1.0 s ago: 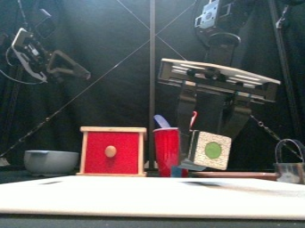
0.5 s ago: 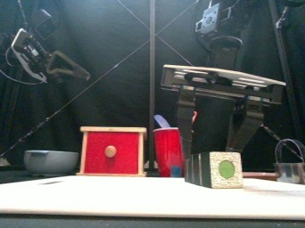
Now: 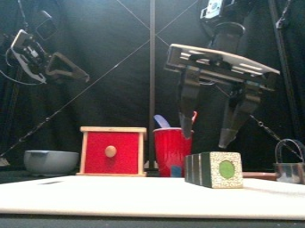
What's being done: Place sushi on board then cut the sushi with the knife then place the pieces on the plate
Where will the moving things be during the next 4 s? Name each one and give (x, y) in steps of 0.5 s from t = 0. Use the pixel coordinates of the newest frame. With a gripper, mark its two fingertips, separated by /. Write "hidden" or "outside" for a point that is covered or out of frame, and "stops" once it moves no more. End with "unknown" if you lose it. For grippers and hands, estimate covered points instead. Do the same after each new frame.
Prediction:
robot's left gripper: (83, 78)/(83, 78) (83, 80)/(83, 80) (83, 81)/(83, 81) (83, 81)/(83, 81) (81, 85)/(81, 85) (81, 86)/(81, 86) (80, 87)/(80, 87) stops
robot's right gripper: (177, 131)/(216, 145) (179, 90)/(200, 105) (184, 88)/(197, 100) (181, 94)/(188, 109) (176, 114)/(183, 127) (172, 118)/(179, 132) (173, 125)/(180, 139) (173, 127)/(180, 141) (175, 129)/(182, 143)

